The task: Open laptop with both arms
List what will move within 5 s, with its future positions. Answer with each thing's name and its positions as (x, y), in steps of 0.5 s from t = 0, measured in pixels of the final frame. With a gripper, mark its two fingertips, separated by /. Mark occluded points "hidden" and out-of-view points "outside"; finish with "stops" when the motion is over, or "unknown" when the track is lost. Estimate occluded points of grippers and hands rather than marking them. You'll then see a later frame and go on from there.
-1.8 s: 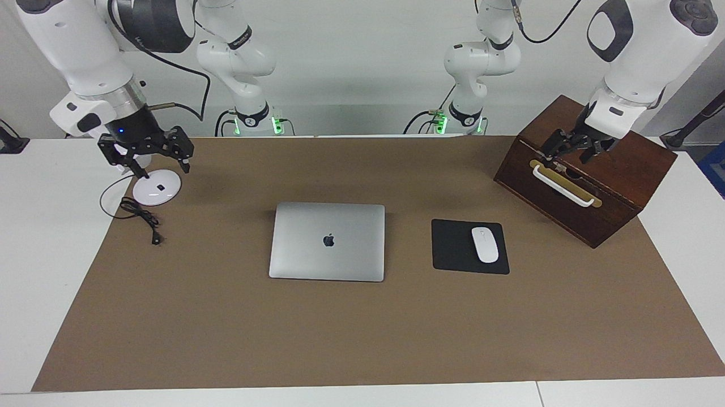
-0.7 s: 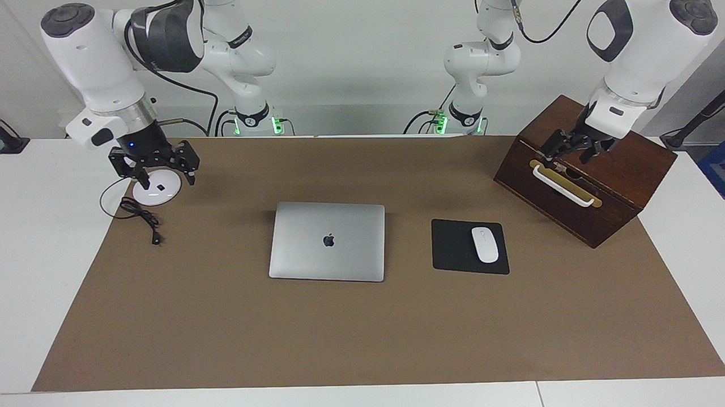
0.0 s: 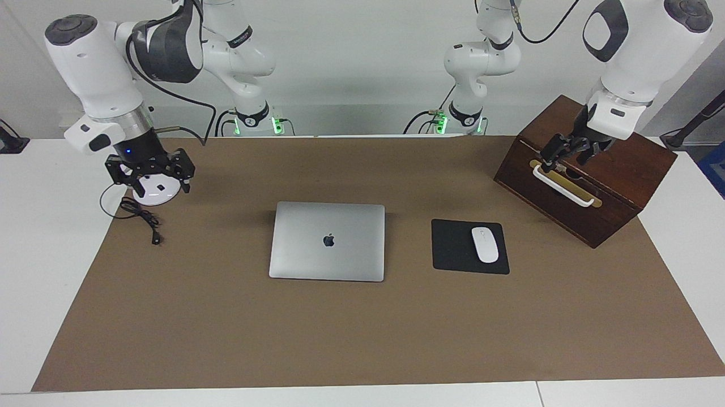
robot's left gripper: (548, 168)/(580, 161) (555, 170)/(567, 167) (552, 176)/(552, 176) (507, 188)/(507, 188) (464, 188)/(465, 188) (430, 181)/(430, 181) (408, 179)/(409, 179) (391, 190)/(391, 190) (386, 196)/(386, 196) (383, 203)/(384, 203) (382, 209)/(382, 209)
robot's right gripper: (143, 195)/(185, 191) (151, 211)/(191, 207) (187, 224)/(220, 221) (228, 221)/(256, 220) (259, 213)/(282, 213) (290, 205)/(312, 205) (297, 204)/(318, 204) (306, 207)/(325, 207) (311, 206)/(327, 208) (320, 202)/(335, 204) (323, 200)/(338, 201)

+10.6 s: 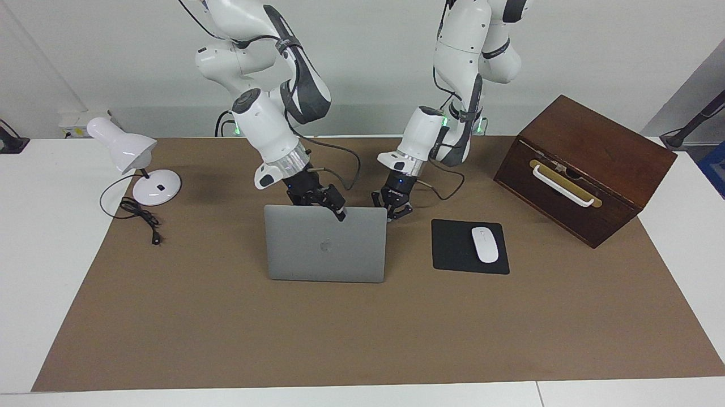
robot's right gripper: (317, 217)/(342, 219) (308, 221)/(335, 222) (305, 223)/(333, 224) (298, 223)/(328, 225) (285, 228)/(317, 230) (280, 229)/(313, 231) (277, 232)/(310, 235) (267, 236)/(301, 238) (258, 240)/(294, 242) (254, 245)/(289, 247) (251, 243)/(287, 245)

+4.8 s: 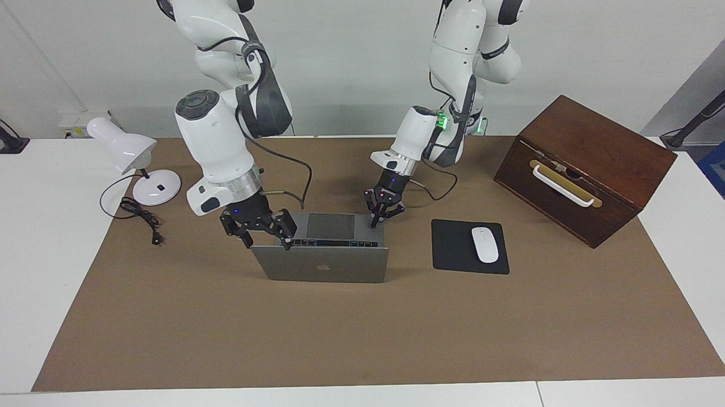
robot's left gripper: (373, 227)/(373, 227) (373, 227)/(373, 227) (373, 227)/(374, 228) (374, 232)/(374, 232) (388, 222)/(388, 222) (416, 202)/(434, 205) (483, 164)/(520, 164) (560, 145)/(596, 142) (572, 142)/(606, 137) (552, 150)/(588, 148) (548, 152)/(584, 151)
robot's right gripper: (251, 246)/(287, 248) (243, 228)/(281, 230) (184, 206)/(227, 203) (155, 210)/(198, 206) (160, 199)/(202, 196) (160, 196)/(202, 193) stops

